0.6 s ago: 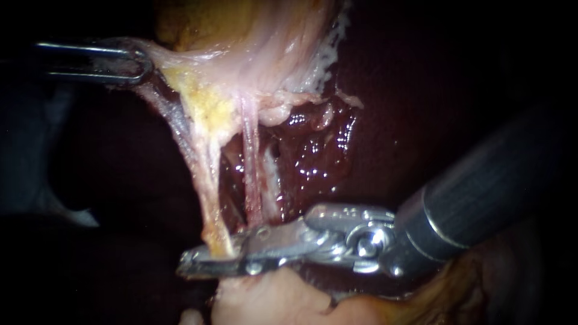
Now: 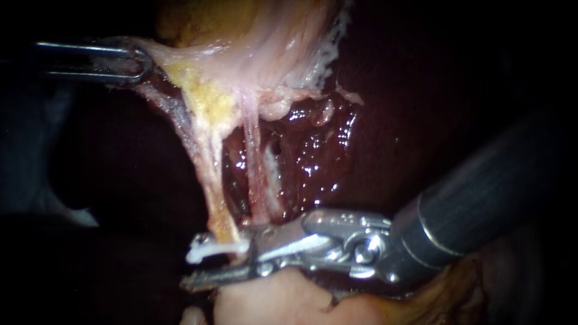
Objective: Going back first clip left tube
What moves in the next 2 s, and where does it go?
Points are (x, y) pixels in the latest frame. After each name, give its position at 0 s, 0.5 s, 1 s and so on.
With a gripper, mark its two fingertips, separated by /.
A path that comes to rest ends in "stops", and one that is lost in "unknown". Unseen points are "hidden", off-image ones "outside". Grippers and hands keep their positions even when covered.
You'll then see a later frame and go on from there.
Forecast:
white surgical clip: (215, 248) (215, 229) (214, 224) (217, 225) (222, 227)
left gripper: (152, 64)/(147, 70) (150, 63)/(146, 70) (150, 64)/(145, 70) (156, 66)/(151, 72) (166, 69)/(162, 75)
right gripper: (196, 239)/(182, 285) (225, 208)/(217, 257) (295, 178)/(292, 235) (337, 161)/(336, 221) (342, 158)/(341, 218)

